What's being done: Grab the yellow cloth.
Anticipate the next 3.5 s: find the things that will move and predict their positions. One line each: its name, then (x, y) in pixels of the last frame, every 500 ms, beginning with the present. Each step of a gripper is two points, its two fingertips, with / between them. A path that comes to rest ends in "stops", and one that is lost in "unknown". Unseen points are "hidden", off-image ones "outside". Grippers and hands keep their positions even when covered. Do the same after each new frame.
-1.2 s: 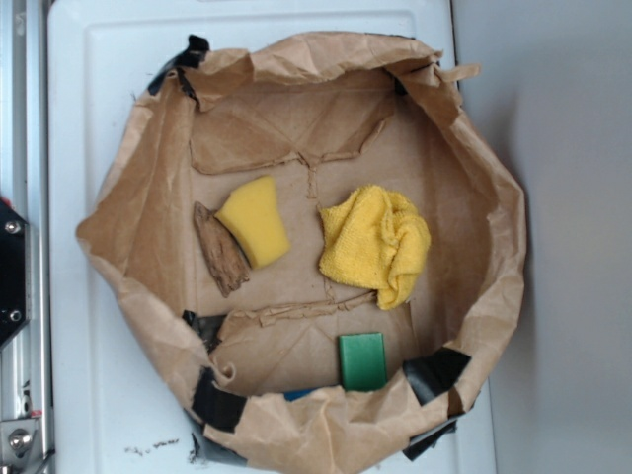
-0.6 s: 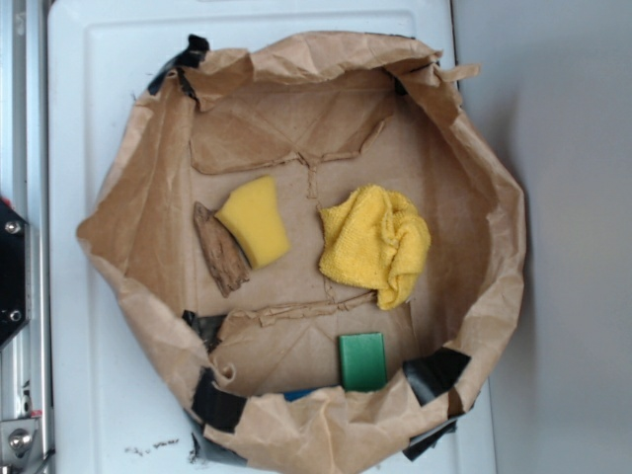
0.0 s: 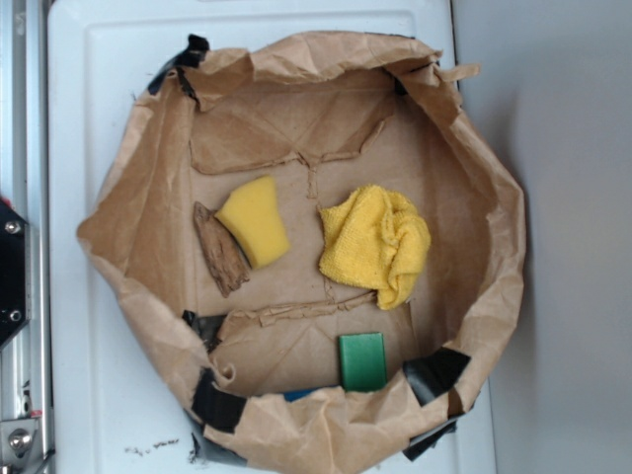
robot gripper: outside (215, 198)/(104, 207) (278, 198)/(175, 207) (349, 199)/(258, 208) (393, 205)/(314, 213) (412, 217)/(342, 224) (398, 224)/(348, 230) (387, 229)/(354, 235)

